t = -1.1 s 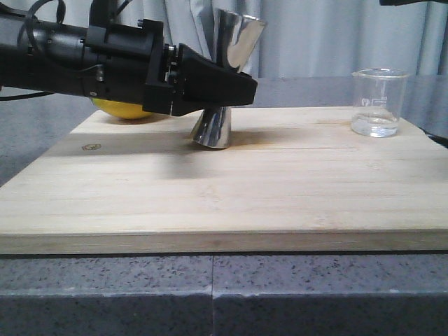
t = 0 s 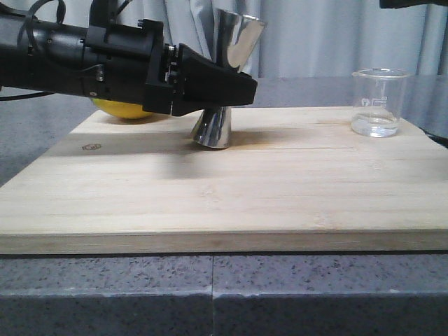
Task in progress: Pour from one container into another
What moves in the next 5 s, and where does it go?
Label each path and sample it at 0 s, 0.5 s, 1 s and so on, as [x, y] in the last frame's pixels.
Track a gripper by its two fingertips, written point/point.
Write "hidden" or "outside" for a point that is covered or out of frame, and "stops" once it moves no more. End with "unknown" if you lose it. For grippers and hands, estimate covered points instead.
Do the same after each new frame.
steel double-cone jigger: [226, 78] [226, 78] [226, 78] [225, 79] [218, 81] [211, 84] stops
robot's left gripper: [255, 90]/[258, 94] [255, 90]/[258, 94] [255, 90]/[258, 94] [255, 89]/[258, 94] [254, 89]/[260, 96] [253, 87]/[261, 98] [249, 86]/[259, 95] [210, 82]/[219, 94] [100, 48]/[108, 60] outside outside
robot's right gripper: outside outside outside outside outside outside outside [390, 1]/outside [400, 32]/outside [439, 47]/outside outside

